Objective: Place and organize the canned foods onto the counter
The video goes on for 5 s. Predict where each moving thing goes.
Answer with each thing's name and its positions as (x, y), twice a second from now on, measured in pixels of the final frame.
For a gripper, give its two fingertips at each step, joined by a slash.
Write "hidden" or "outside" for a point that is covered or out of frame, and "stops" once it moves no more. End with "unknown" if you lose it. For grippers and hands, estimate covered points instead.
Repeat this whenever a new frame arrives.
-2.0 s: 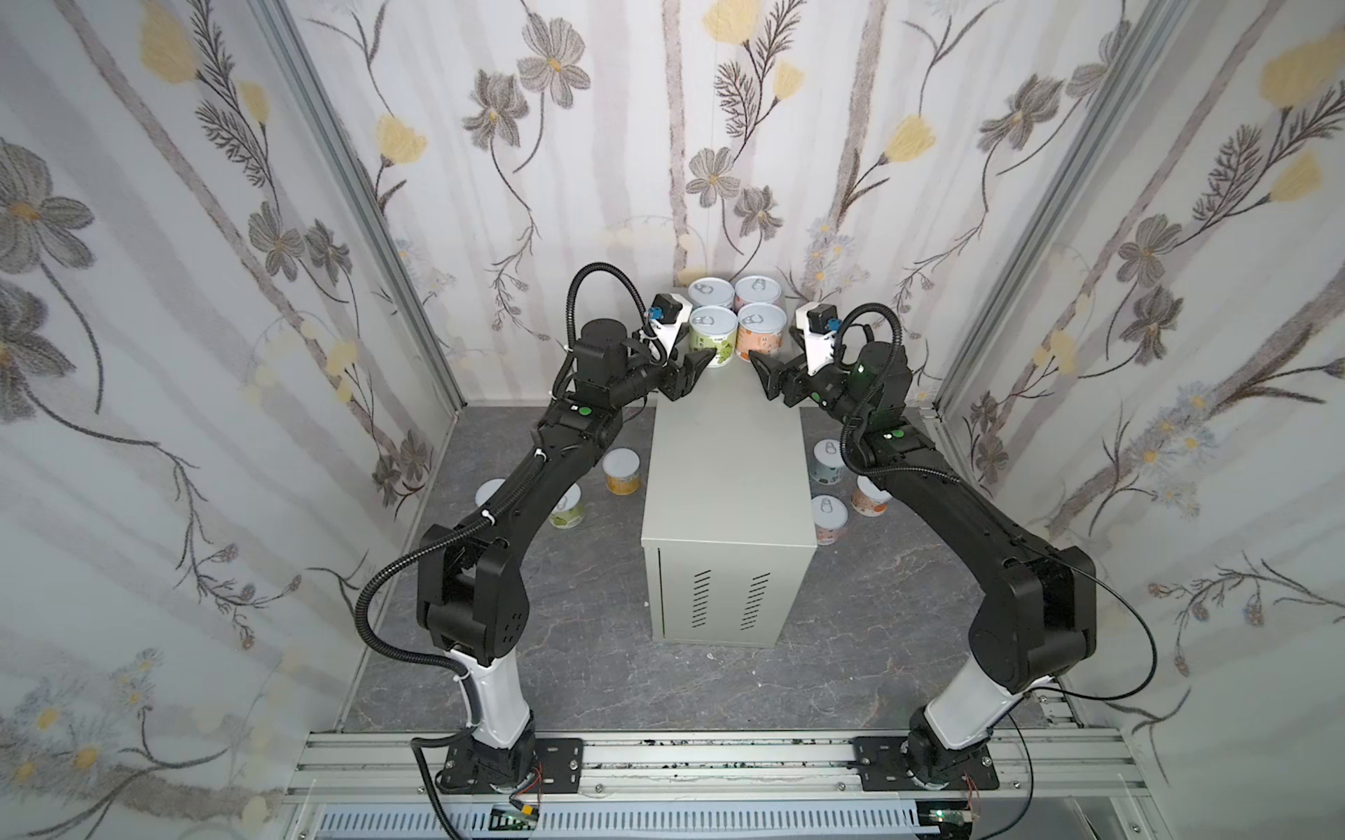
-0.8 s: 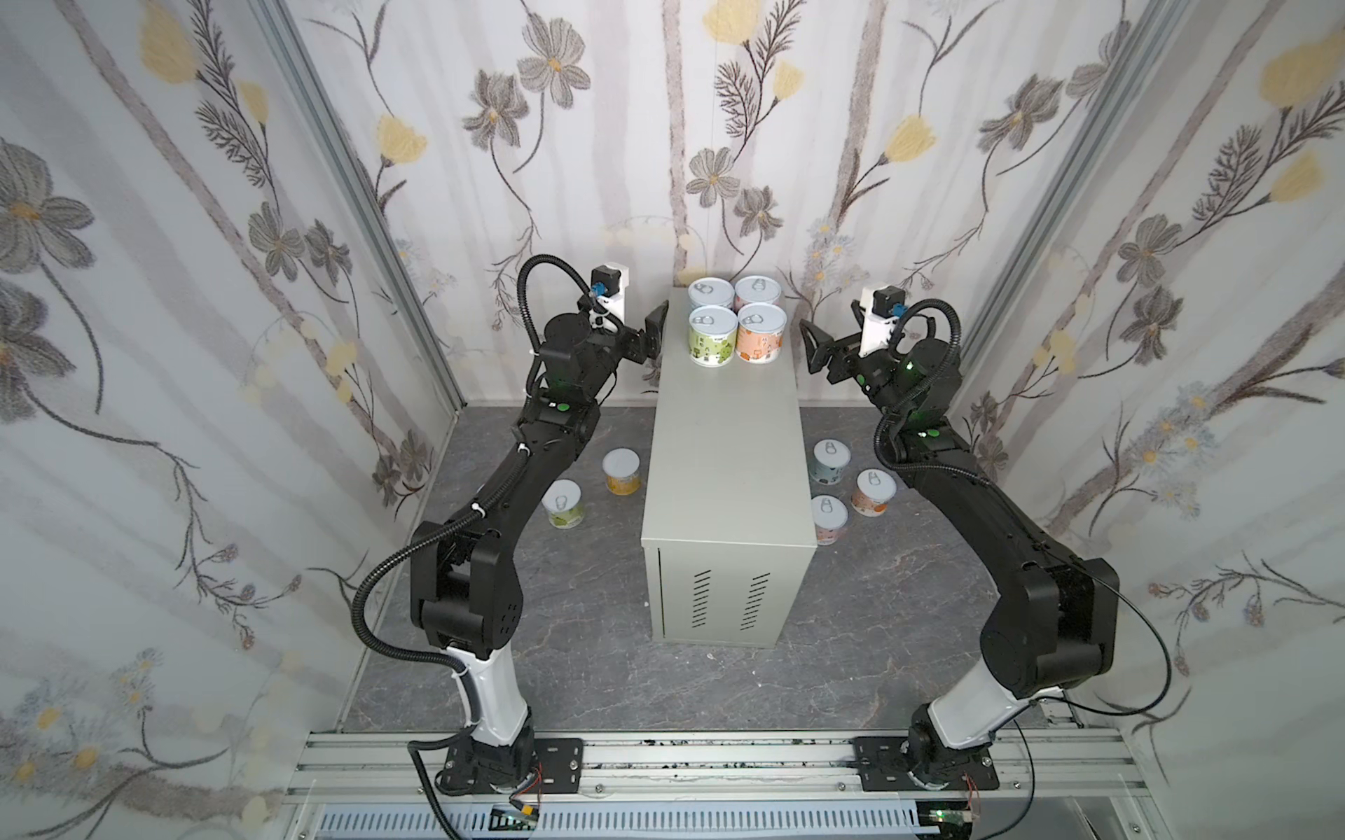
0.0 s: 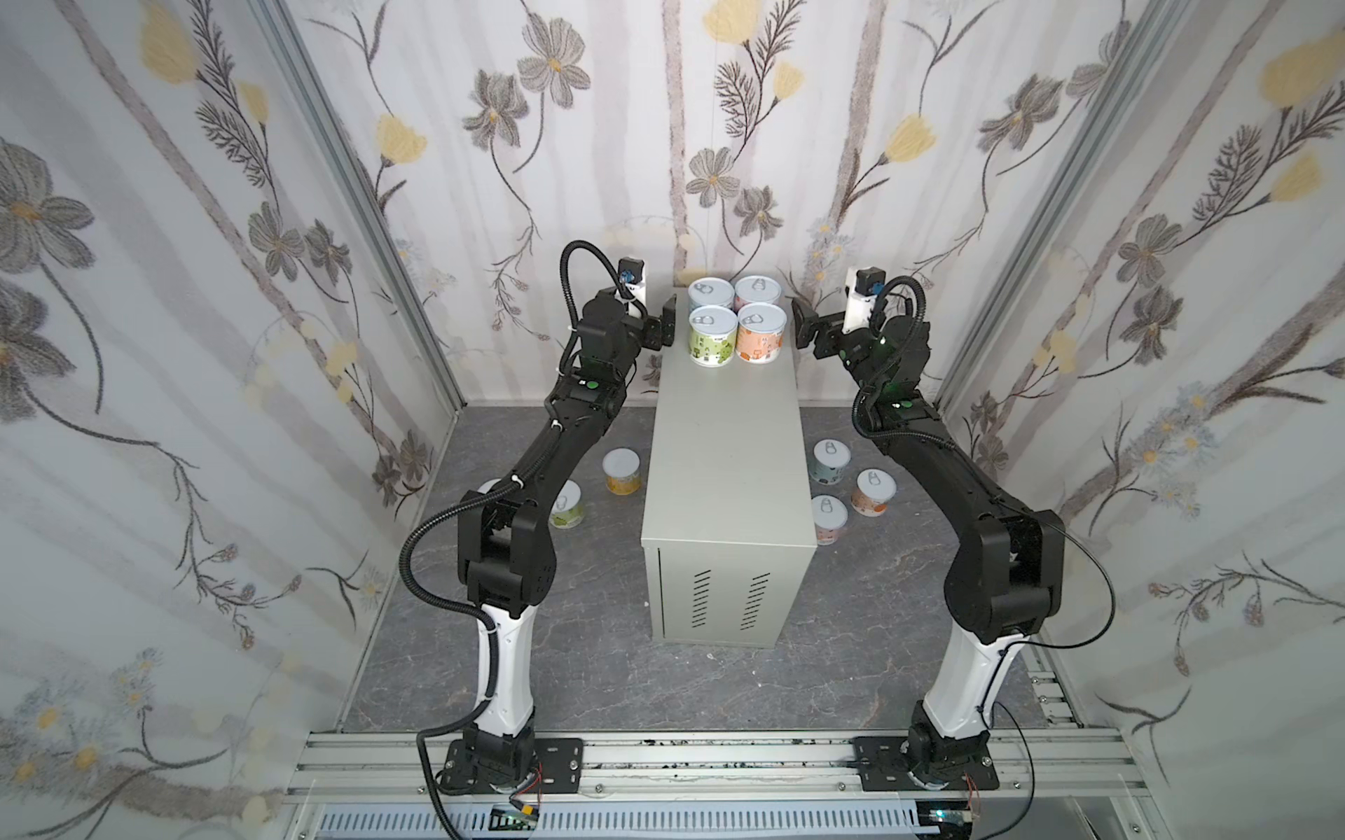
robot's left gripper: (628, 285)/(674, 296) (638, 285)/(684, 299) (641, 285)/(687, 300) (642, 284)/(688, 300) (620, 290)/(670, 304) (631, 317)/(670, 338) (669, 318)/(699, 341) (688, 323)/(714, 346) (688, 322)/(715, 344) (683, 320)/(717, 348) (659, 316)/(706, 353)
robot's right gripper: (796, 299)/(847, 286) (790, 300)/(840, 287) (785, 301)/(834, 287) (783, 303)/(831, 288) (787, 304)/(836, 289) (796, 311)/(847, 292) (787, 313)/(834, 291) (783, 313)/(829, 290) (782, 313)/(828, 290) (781, 313)/(827, 291) (827, 313)/(879, 295)

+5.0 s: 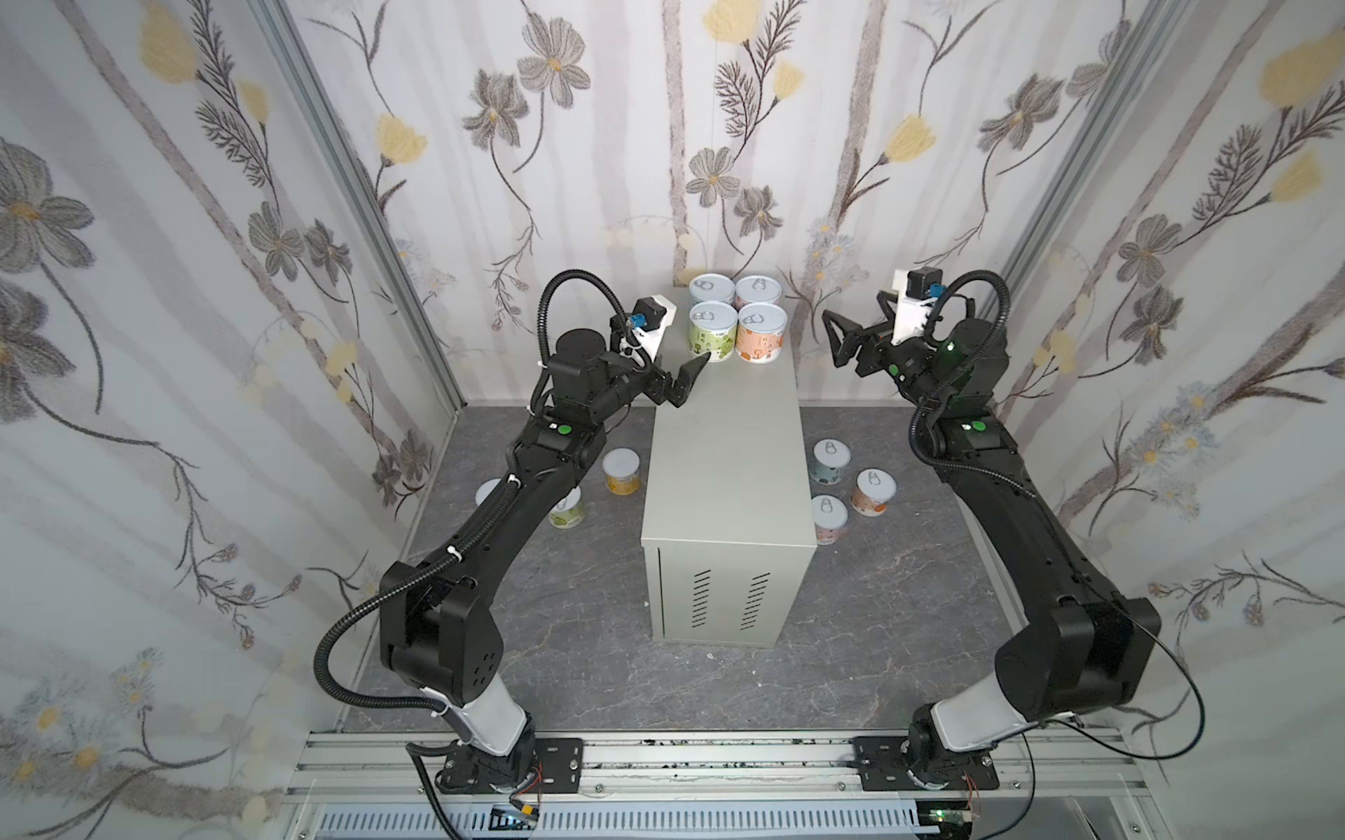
orange-red labeled can: (872, 493) (872, 493) (872, 493) (872, 493) (872, 493) (873, 496) (888, 479) (872, 450) (830, 422) (788, 394) (773, 385)
robot's left gripper: (659, 316)/(706, 353) (602, 316)/(656, 345) (566, 325)/(622, 348) (566, 340)/(621, 359) (574, 338)/(626, 355) (576, 342)/(627, 358) (561, 358)/(612, 371) (550, 380)/(598, 392) (556, 413)/(602, 424) (552, 402)/(600, 416) (548, 397)/(598, 412)
robot's right gripper: (827, 313)/(879, 295) (879, 393)/(935, 402) (877, 455)/(925, 475) (859, 475)/(905, 492) (855, 478)/(896, 489) (859, 485)/(889, 492) (868, 477)/(902, 484) (897, 404)/(939, 408) (843, 375)/(885, 370) (769, 380)/(807, 366) (754, 381)/(791, 365)

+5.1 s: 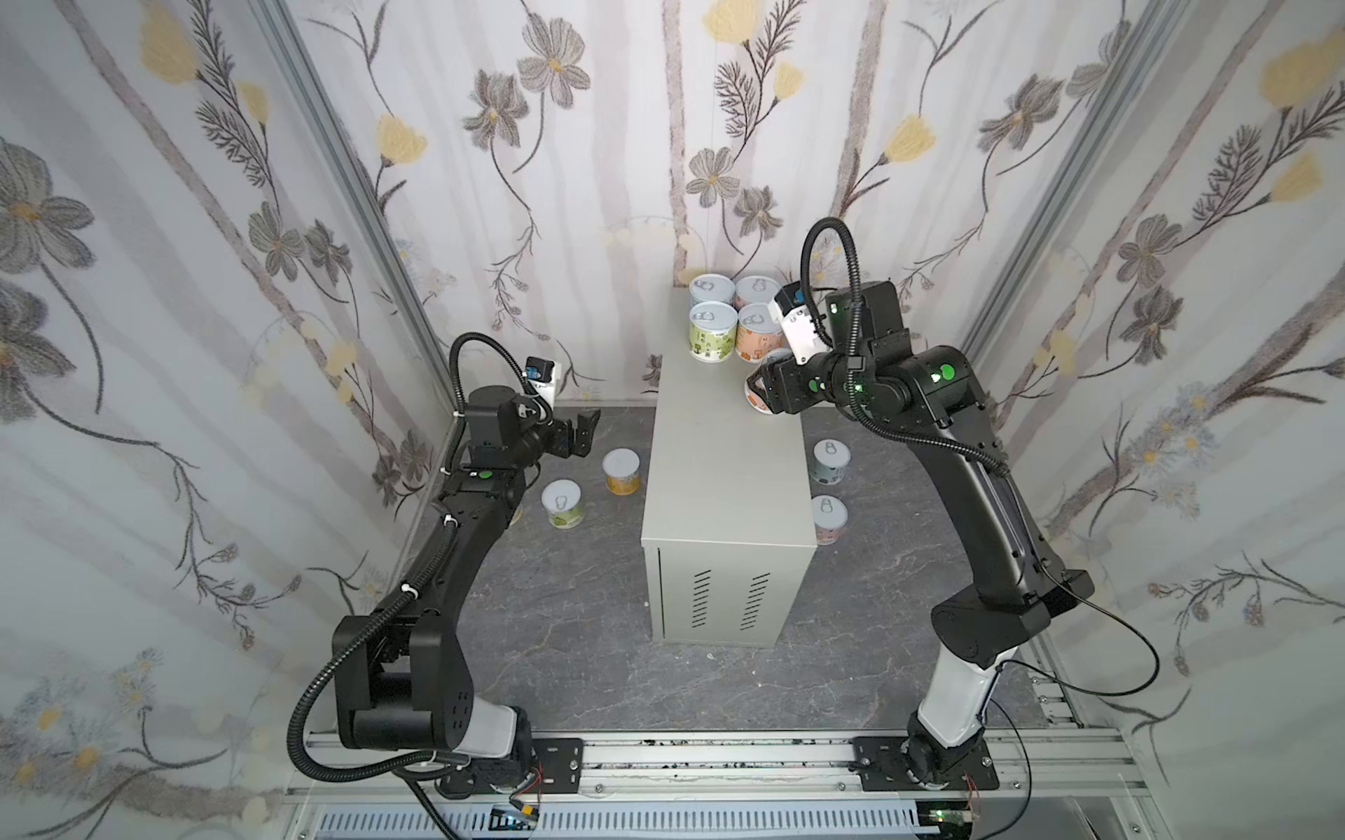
robot's left gripper: (548, 397)/(598, 412) (567, 348)/(620, 377) (694, 373)/(738, 421) (697, 372)/(743, 420) (658, 359)/(710, 406) (589, 358)/(645, 391) stops
robot's right gripper: (753, 381)/(790, 364) (752, 381)/(791, 364) (748, 383)/(788, 365) (744, 381)/(788, 361) (747, 395)/(799, 371) (761, 416)/(809, 389) (747, 399)/(785, 377) (749, 390)/(785, 371) stops

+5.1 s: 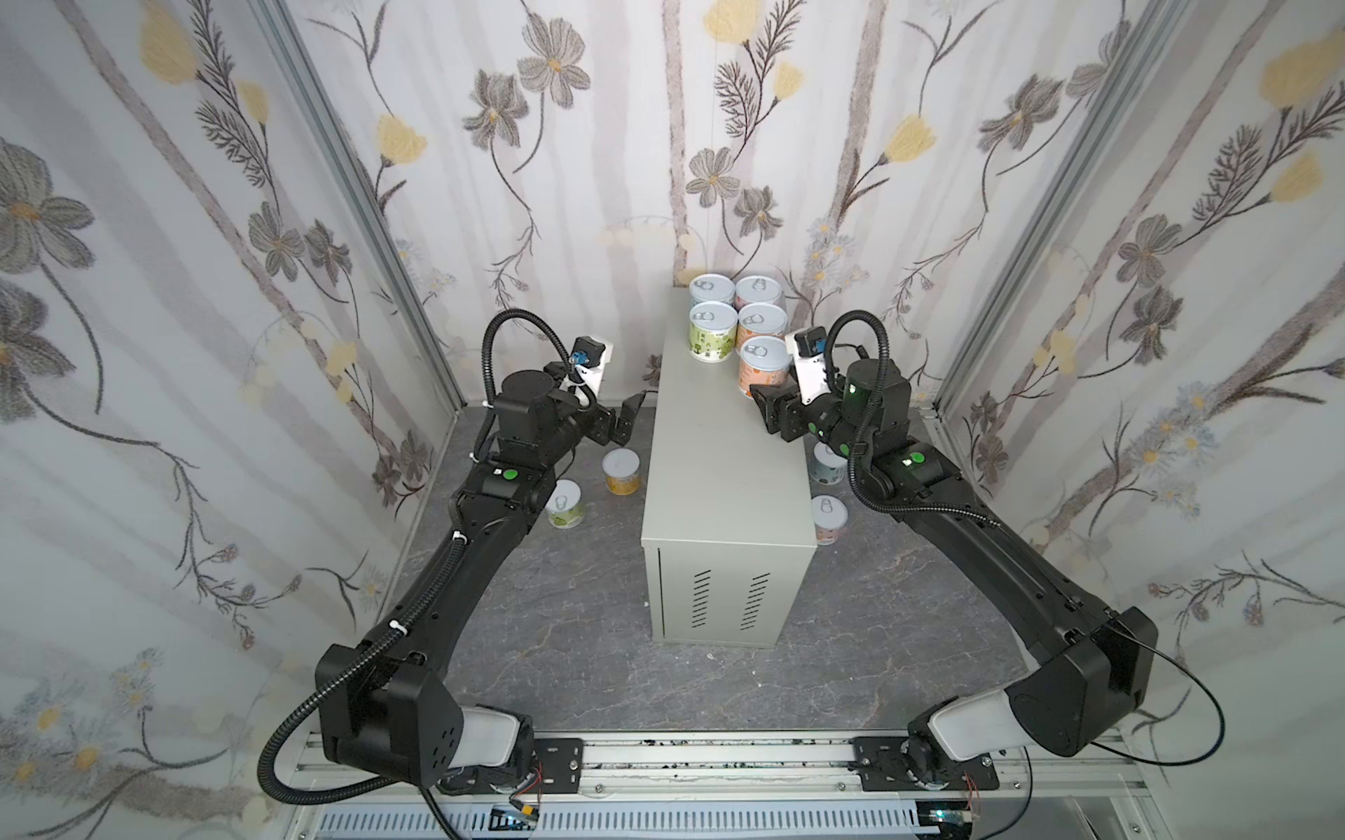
yellow-orange labeled can: (622, 472) (622, 472) (622, 472) (622, 472) (622, 472) hidden hidden (608, 421) (613, 374) (639, 360) (682, 388)
robot's left gripper: (590, 365)/(643, 393) (579, 370)/(632, 395) (576, 418)/(624, 431) (590, 439)/(634, 445) (602, 464)/(645, 471) (606, 471)/(643, 478) (604, 476)/(634, 482) (585, 417)/(621, 425) (585, 362)/(625, 372) (630, 363)/(668, 380) (671, 386)/(707, 409)
robot's right gripper: (753, 387)/(790, 369) (752, 394)/(799, 372) (781, 403)/(836, 380) (813, 411)/(870, 397) (812, 415)/(868, 403) (813, 417)/(866, 405) (812, 419)/(866, 407) (813, 413)/(868, 397) (810, 402)/(866, 381) (791, 402)/(847, 375) (794, 408)/(850, 379)

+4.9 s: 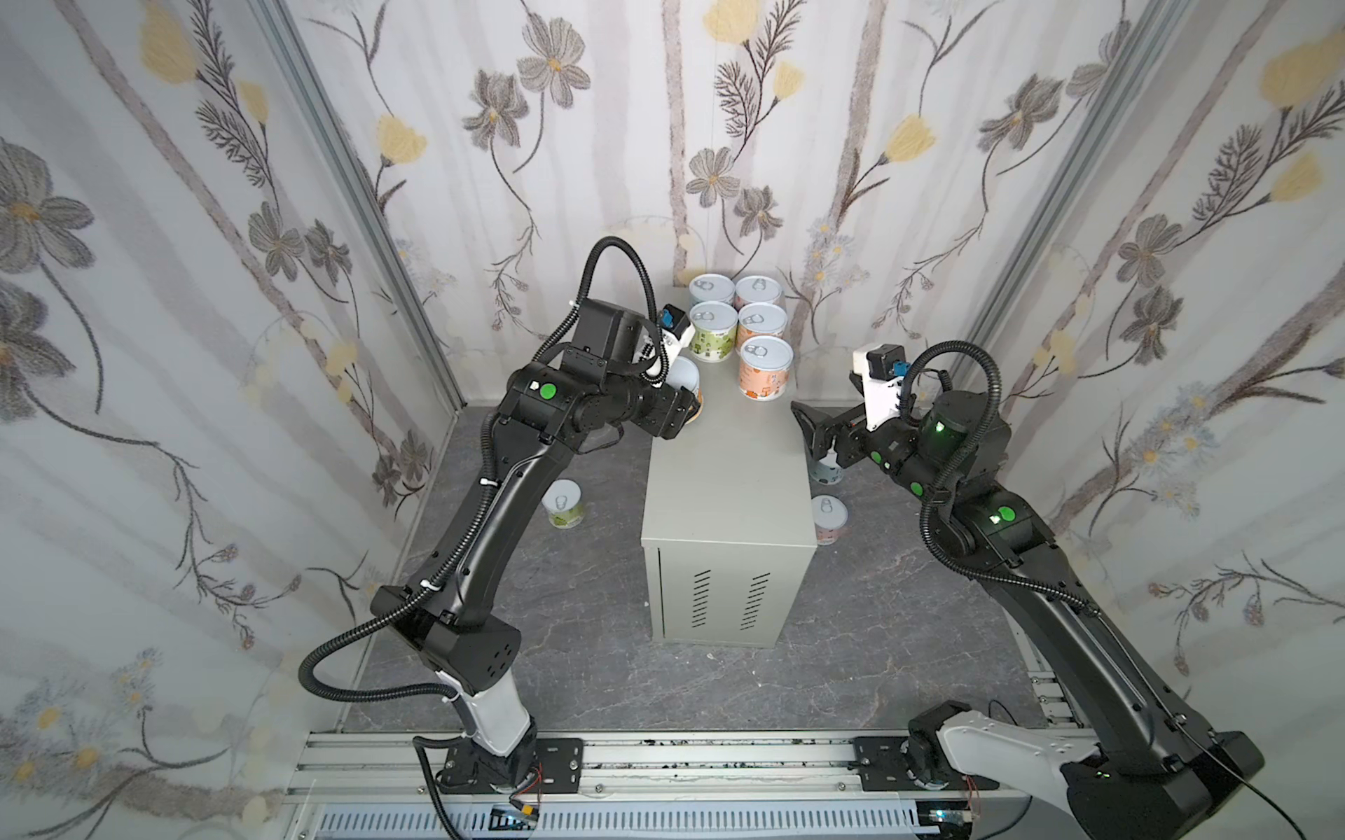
yellow-orange labeled can: (679, 388) (691, 386) (693, 386) (690, 386) (689, 386) (692, 381) (699, 374) (704, 369) stops
robot's left gripper: (663, 386)/(699, 409) (675, 382)/(713, 407) (672, 383)/(715, 412) (650, 390)/(696, 428) (654, 379)/(686, 407) (667, 375)/(694, 399) (676, 365)/(701, 388) (680, 361)/(705, 383) (688, 361)/(712, 383) (690, 365)/(715, 387) (675, 360)/(714, 393)
robot's right gripper: (793, 404)/(849, 376) (796, 413)/(852, 385) (795, 417)/(851, 389) (776, 426)/(825, 395) (764, 418)/(811, 388) (760, 405)/(807, 379) (757, 403)/(804, 379) (756, 399)/(802, 375) (758, 398)/(803, 374) (758, 396)/(803, 372) (766, 396)/(814, 371)

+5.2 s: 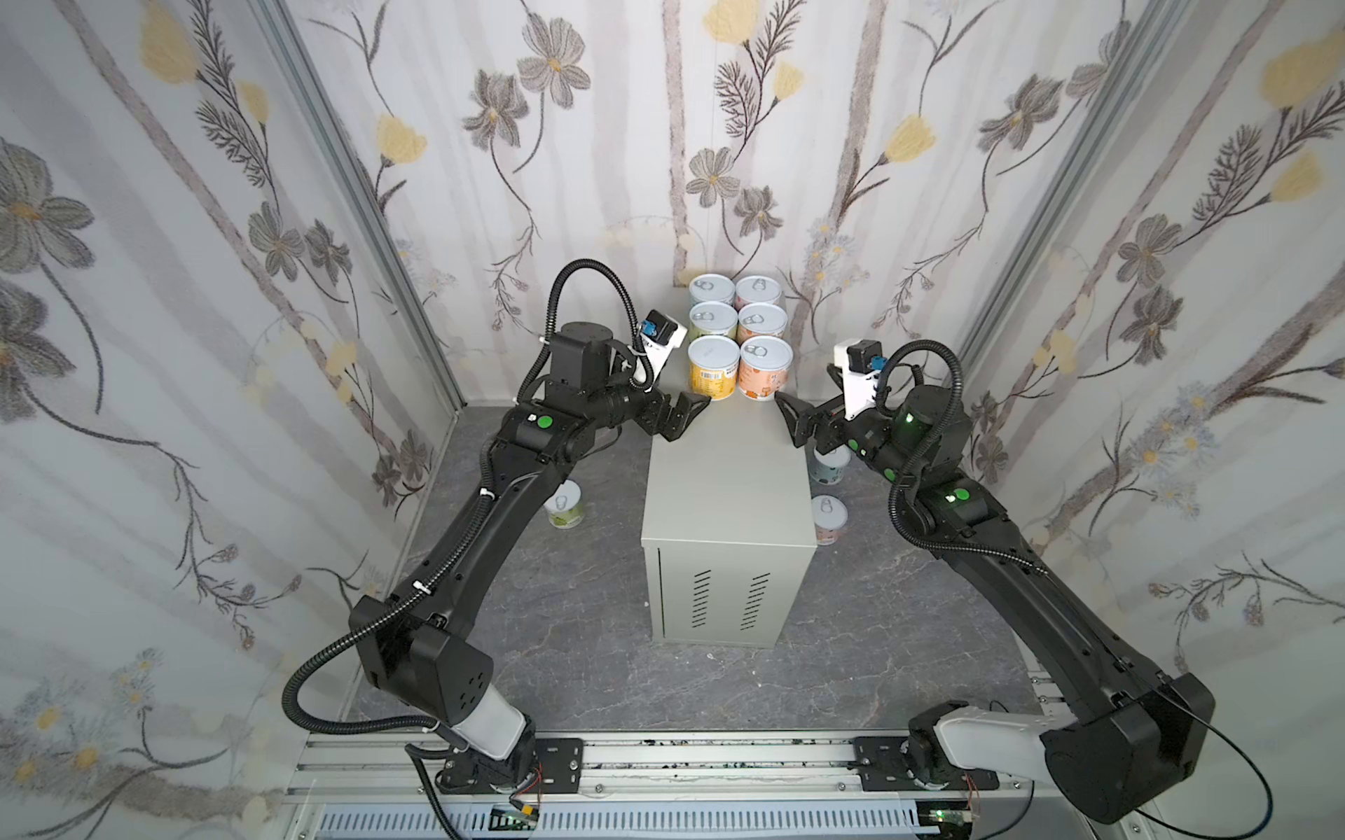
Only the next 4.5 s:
pink labeled can: (826, 519) (826, 519) (826, 519) (826, 519) (826, 519) (826, 519) (841, 495) (870, 449) (856, 423) (813, 419)
robot's left gripper: (668, 364)/(709, 399) (632, 363)/(681, 402) (598, 387)/(649, 418) (580, 397)/(632, 423) (574, 400)/(625, 423) stops
robot's right gripper: (777, 394)/(827, 368) (843, 426)/(902, 420) (841, 490)/(890, 502) (810, 486)/(853, 497) (798, 501)/(841, 510) (798, 512)/(835, 517) (814, 509)/(848, 511) (850, 442)/(891, 440) (833, 414)/(876, 405) (789, 418)/(831, 403)

